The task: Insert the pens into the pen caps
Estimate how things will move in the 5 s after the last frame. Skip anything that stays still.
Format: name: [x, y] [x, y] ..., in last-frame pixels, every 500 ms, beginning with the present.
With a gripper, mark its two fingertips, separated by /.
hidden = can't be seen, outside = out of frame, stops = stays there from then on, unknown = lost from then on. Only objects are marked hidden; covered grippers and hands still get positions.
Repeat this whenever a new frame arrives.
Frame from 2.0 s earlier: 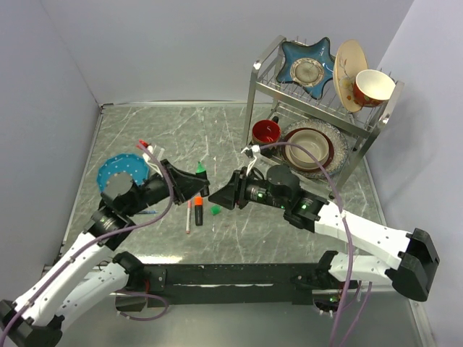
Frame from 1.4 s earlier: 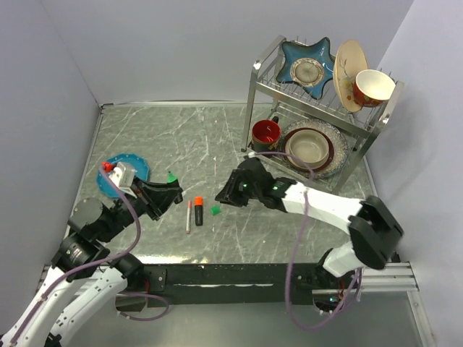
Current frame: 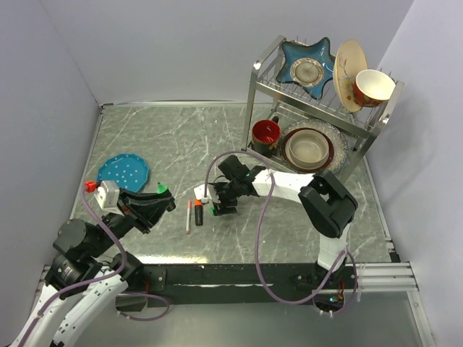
black highlighter with green tip: [166, 198] [165, 197] [164, 196] [160, 194] [161, 191] [173, 191] [188, 193] [193, 192] [194, 192] [194, 192] hidden
green highlighter cap: [215, 210] hidden hidden hidden hidden hidden [216, 160] hidden [190, 179] hidden hidden
robot's left gripper: [170, 192]/[173, 195] [169, 192]/[171, 194] [168, 191]/[171, 193] [164, 189]/[167, 191] [162, 185]/[164, 186] [175, 189]/[178, 189] [193, 192]/[195, 193] [197, 191]/[199, 191] [197, 191]/[200, 191] [197, 191]/[199, 192] [198, 195]/[200, 195]
robot's right gripper: [218, 215]/[213, 200] [216, 214]/[211, 201] [216, 214]/[213, 205] [214, 212]/[214, 206] [218, 212]/[220, 207] [221, 187]/[227, 184] [210, 157]/[217, 157] [191, 163]/[197, 161] [185, 168]/[191, 167] [184, 176]/[191, 174] [188, 182]/[195, 180]

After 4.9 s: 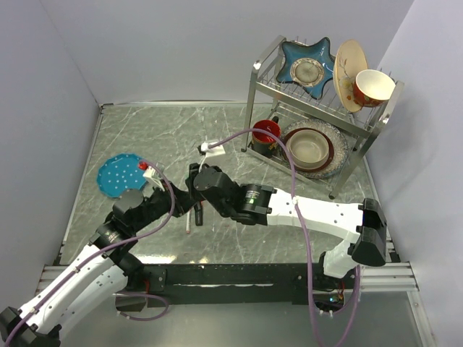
black highlighter with green tip: hidden hidden hidden [195, 188] [195, 190] [195, 192] [195, 194] [196, 194] [195, 202] [196, 203] [199, 202]
green highlighter cap: hidden hidden hidden [193, 173] [192, 176] [191, 178] [191, 179] [192, 179] [190, 186] [190, 188] [195, 188]
robot's left gripper: [198, 194]/[200, 195] [198, 194]/[200, 195] [197, 193]/[200, 194] [201, 188]/[203, 189] [201, 189]/[203, 191] [203, 193]/[204, 196] [204, 194]/[204, 197] [198, 179]/[203, 200] [199, 170]/[205, 190] [197, 170]/[202, 188] [202, 181]/[202, 183]
robot's right gripper: [187, 181]/[195, 180] [187, 182]/[195, 180] [187, 181]/[195, 179] [188, 182]/[202, 177] [205, 198]/[218, 186] [199, 211]/[207, 197] [192, 207]/[192, 206] [193, 206]/[194, 204] [193, 220]/[194, 217] [194, 221]/[195, 218] [198, 218]/[199, 215]

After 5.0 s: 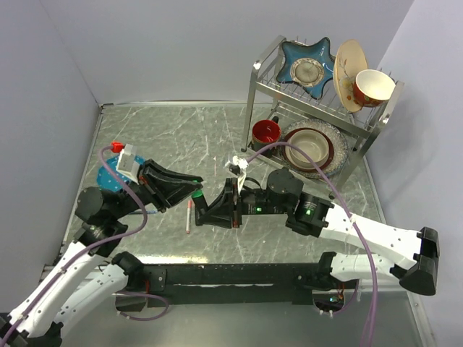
black highlighter with green tip: [200, 202] [205, 192] [200, 186] [201, 183] [200, 182] [199, 179] [201, 175] [203, 174] [214, 189] [218, 203] [218, 210]
green highlighter cap: [195, 188] [197, 182] [193, 174] [193, 172] [192, 172] [190, 169] [192, 165] [195, 164] [209, 177] [217, 190] [217, 198]
robot's left gripper: [203, 181]/[203, 183] [203, 173]/[203, 175] [198, 166]/[198, 167] [198, 164]/[198, 165] [198, 165]/[198, 165] [196, 161]/[197, 162] [199, 158]/[199, 159] [200, 154]/[200, 154] [223, 175]/[224, 175] [223, 184]/[224, 184] [219, 197]/[222, 196]
robot's right gripper: [199, 217]/[199, 215] [208, 204]/[209, 202] [202, 199]/[202, 197] [202, 196]/[202, 194] [203, 196]/[203, 194] [201, 191]/[201, 189] [203, 185]/[203, 183] [205, 184]/[205, 182] [225, 203]/[228, 196] [251, 205]/[260, 191] [254, 204]/[266, 192]

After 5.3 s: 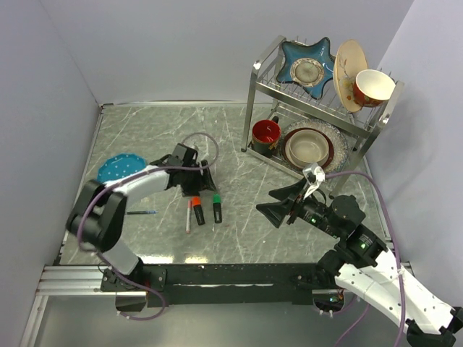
thin blue pen: [141, 213] [141, 213] [141, 213] [141, 213] [142, 213] [148, 208] [164, 186] [200, 183] [226, 183] [235, 174] [252, 169]
robot's left gripper: [199, 194]/[215, 189] [162, 165]/[180, 173] [148, 196]/[155, 209] [149, 203]/[153, 214] [150, 209]/[153, 217] [154, 212]/[154, 213] [175, 178]/[175, 179] [204, 157]/[205, 158] [226, 165]/[226, 165] [223, 159]/[228, 164] [201, 122]/[213, 124]
robot's right gripper: [256, 204]/[268, 192] [262, 205]/[273, 191] [264, 204]/[277, 190] [266, 202]/[280, 188] [268, 201]/[282, 187] [269, 201]/[284, 187] [266, 198]/[280, 186] [244, 191]/[254, 180] [223, 188]/[229, 183] [220, 192]/[220, 192] [245, 185]/[246, 184]

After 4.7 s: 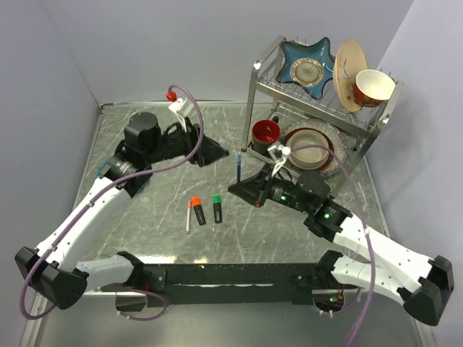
thin blue pen: [239, 169] [265, 169] [275, 171] [276, 170] [276, 170] [273, 174] [256, 182] [232, 189] [220, 192] [208, 195] [208, 195]
clear pen cap: [200, 116] [200, 116] [200, 116] hidden hidden hidden hidden hidden hidden [204, 169] [205, 170]
robot's left gripper: [219, 145]/[228, 152] [191, 122]/[201, 122] [188, 135]/[195, 135] [188, 142]/[194, 143] [189, 144]/[191, 144] [189, 160]/[191, 160] [193, 173]/[195, 172] [203, 164]/[204, 164] [201, 164]/[202, 164] [204, 165]/[204, 166] [205, 166]/[205, 166]
robot's right gripper: [229, 187]/[230, 186] [253, 185]/[253, 185] [261, 185]/[262, 185] [262, 184]/[263, 184] [263, 184]/[264, 184] [263, 187]/[264, 186] [248, 196]/[249, 195] [218, 209]/[219, 209] [204, 212]/[205, 212] stops

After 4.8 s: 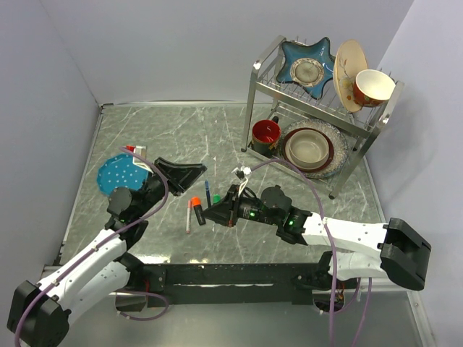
clear pen cap: [205, 170] [205, 170] [203, 174] [203, 171] [204, 170] [205, 172] [202, 176] [198, 180] [196, 182] [199, 178] [207, 181]
robot's left gripper: [205, 166]/[205, 166] [205, 166]/[205, 166] [203, 171]/[204, 172] [201, 175]/[204, 180] [202, 168]/[208, 174] [202, 163]/[207, 167] [206, 177]/[206, 177] [200, 174]/[200, 174] [197, 181]/[197, 181] [199, 177]/[199, 177] [208, 176]/[209, 176]
robot's right gripper: [202, 213]/[202, 212] [202, 213]/[203, 212] [201, 210]/[202, 209] [199, 204]/[199, 204] [201, 206]/[201, 205] [202, 208]/[202, 207] [206, 213]/[207, 212] [204, 207]/[205, 206] [205, 212]/[206, 211] [204, 210]/[206, 209] [227, 205]/[234, 198]

